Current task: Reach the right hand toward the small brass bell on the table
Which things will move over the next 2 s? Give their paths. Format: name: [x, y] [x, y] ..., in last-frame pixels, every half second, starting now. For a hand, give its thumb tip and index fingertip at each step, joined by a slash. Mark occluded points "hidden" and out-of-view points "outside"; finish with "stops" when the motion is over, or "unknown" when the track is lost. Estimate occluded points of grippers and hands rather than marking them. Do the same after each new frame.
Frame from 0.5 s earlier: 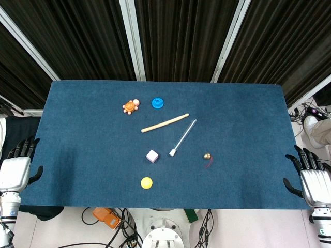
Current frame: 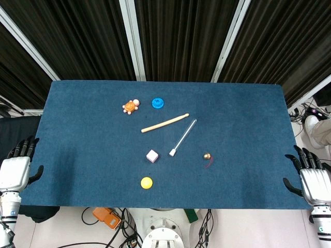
right robot hand: [284, 178]/[285, 155] [262, 167]/[259, 148] [227, 159]/[221, 144] [213, 160]/[208, 147] [210, 162]/[205, 150]

